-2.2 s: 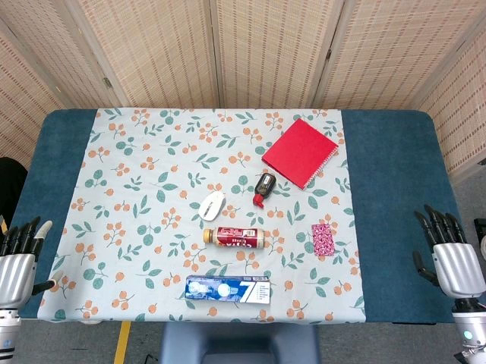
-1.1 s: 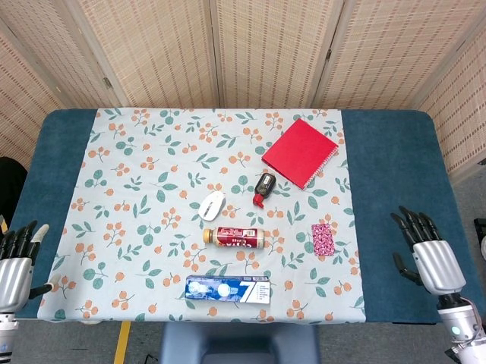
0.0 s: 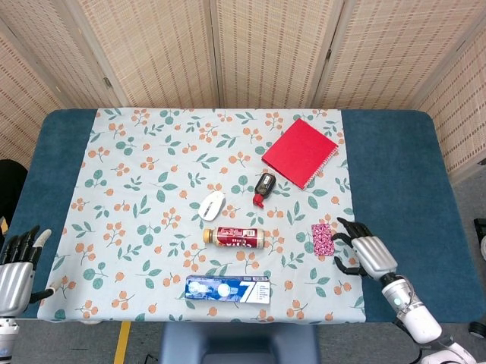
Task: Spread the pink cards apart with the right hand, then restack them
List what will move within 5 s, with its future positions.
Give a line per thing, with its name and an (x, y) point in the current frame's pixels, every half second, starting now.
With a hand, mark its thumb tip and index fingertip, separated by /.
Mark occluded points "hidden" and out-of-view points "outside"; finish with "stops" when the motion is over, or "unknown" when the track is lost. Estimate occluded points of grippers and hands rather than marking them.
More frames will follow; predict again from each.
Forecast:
pink patterned card: (323, 240) (323, 240) (323, 240) (316, 241) (308, 243) (308, 243) (302, 243) (295, 245) (291, 246) (292, 248) (294, 254)
pink patterned card: (323, 240) (323, 240) (323, 240) (320, 240) (316, 241) (316, 241) (311, 242) (302, 243) (296, 243) stops
right robot hand: (336, 257)/(332, 239) (327, 257)/(323, 240) (331, 256)/(328, 240) (323, 258)/(320, 241) (313, 259)/(308, 243) (317, 259)/(313, 243) (316, 258)/(312, 243) (308, 257)/(304, 242) (300, 255)/(296, 239) (296, 256)/(293, 241) (301, 266)/(297, 250)

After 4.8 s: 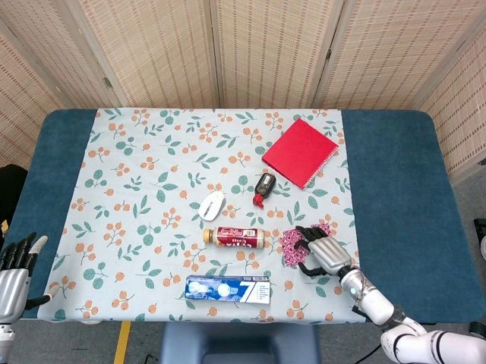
pink patterned card: (293, 250) (296, 260) (297, 262) (301, 273) (302, 277) stops
right robot hand: (299, 263)/(295, 248) (305, 269)/(300, 254) (301, 268)/(297, 253) (304, 279)/(299, 263) (317, 262)/(312, 243) (325, 250)/(320, 224) (322, 258)/(320, 222) stops

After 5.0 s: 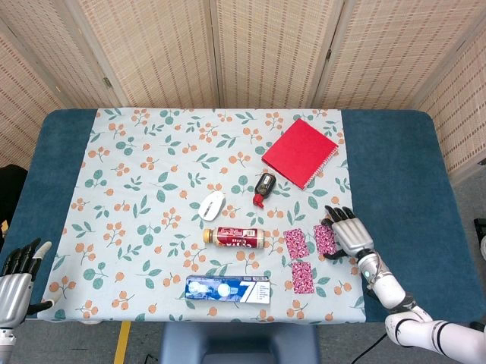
pink patterned card: (325, 240) (325, 245) (311, 268) (303, 276) stops
right robot hand: (323, 255)/(322, 223) (324, 259)/(324, 229) (312, 283)/(310, 251) (304, 292)/(301, 260) (303, 293)/(299, 260) (303, 294)/(299, 259) (307, 273)/(303, 238) (301, 262)/(298, 228) (299, 260)/(295, 226) stops

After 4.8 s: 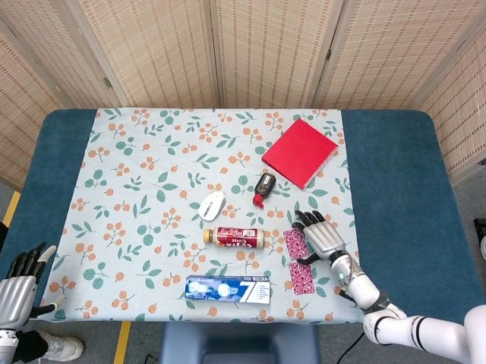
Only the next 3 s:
pink patterned card: (295, 243) (297, 244) (302, 259) (300, 276) stops
right robot hand: (297, 261)/(292, 226) (297, 259)/(295, 228) (304, 268)/(305, 242) (302, 290)/(300, 262) (302, 292)/(298, 260) (303, 294)/(298, 260) (307, 289)/(303, 253)

